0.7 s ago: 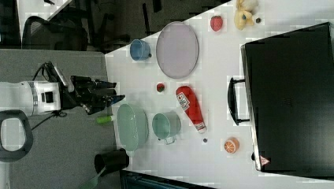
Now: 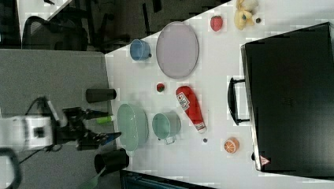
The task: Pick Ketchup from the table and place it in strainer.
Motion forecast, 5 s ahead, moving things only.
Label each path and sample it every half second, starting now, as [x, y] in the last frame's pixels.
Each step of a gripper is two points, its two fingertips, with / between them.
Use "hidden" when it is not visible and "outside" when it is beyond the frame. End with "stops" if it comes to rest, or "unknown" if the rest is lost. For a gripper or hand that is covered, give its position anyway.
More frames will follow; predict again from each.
red ketchup bottle: [190, 108] [190, 108] [190, 108] [190, 108] [190, 108] [172, 107] [146, 105] [126, 106] [126, 116] [126, 127] [129, 128]
black two-finger gripper: [121, 134]/[109, 114] [145, 119]/[136, 108] [168, 104]/[163, 102] [184, 101]/[180, 102] [195, 106]/[191, 106] [182, 107]/[177, 106] [157, 104]/[152, 104] [136, 106]/[131, 107] [130, 119]/[126, 120] [124, 132]/[121, 132] [126, 133]/[121, 134]

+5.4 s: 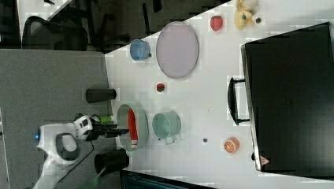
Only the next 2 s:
black two-finger gripper: [128, 131]/[123, 132] [133, 129]/[124, 117] [136, 127]/[125, 104] [123, 132]/[111, 108] [116, 134]/[104, 110]

